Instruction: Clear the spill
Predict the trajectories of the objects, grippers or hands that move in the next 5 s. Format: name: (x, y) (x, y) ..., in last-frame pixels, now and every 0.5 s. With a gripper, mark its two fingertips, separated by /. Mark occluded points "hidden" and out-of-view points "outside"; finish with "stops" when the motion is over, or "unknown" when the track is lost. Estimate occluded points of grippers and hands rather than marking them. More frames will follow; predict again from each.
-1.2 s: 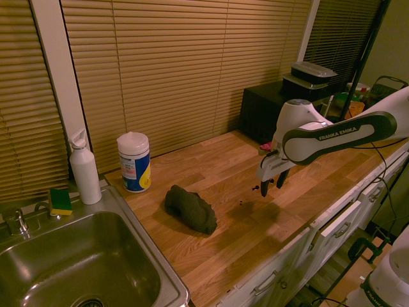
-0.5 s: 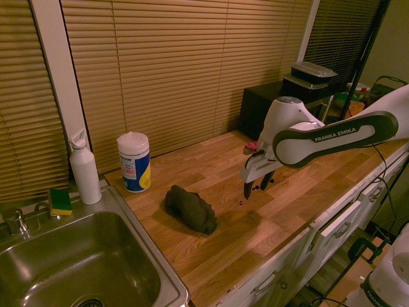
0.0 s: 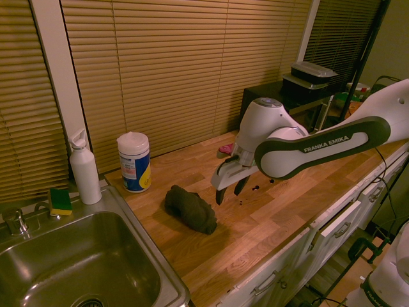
dark gray cloth: (191, 209) (191, 209) (191, 209) (192, 210) (193, 210) (195, 210) (206, 208) (224, 203) (237, 196) (257, 185) (276, 177)
gripper: (238, 192)/(221, 201) (215, 198)/(197, 208) (200, 197)/(181, 208) (199, 200)/(180, 210) (202, 201)/(183, 211) (200, 204)/(192, 207) (215, 203)/(208, 207) (234, 196)/(227, 199) (248, 189)/(242, 191) (267, 183)/(261, 184) (291, 176)/(284, 176)

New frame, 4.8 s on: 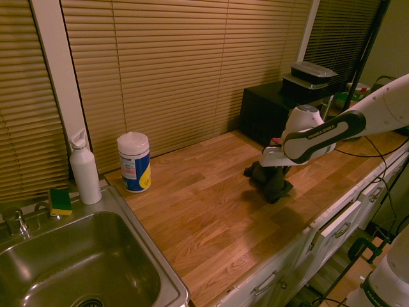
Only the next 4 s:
dark gray cloth: (270, 178) (285, 175) (282, 178) (258, 194) (235, 205) (217, 216) (200, 226) (184, 234) (183, 235)
gripper: (281, 178)/(275, 178) (297, 175)/(291, 174) (290, 176)/(284, 177) (264, 188)/(258, 190) (242, 197)/(235, 200) (216, 208)/(209, 211) (198, 220)/(191, 224) (184, 226)/(177, 231) (182, 223)/(169, 231)

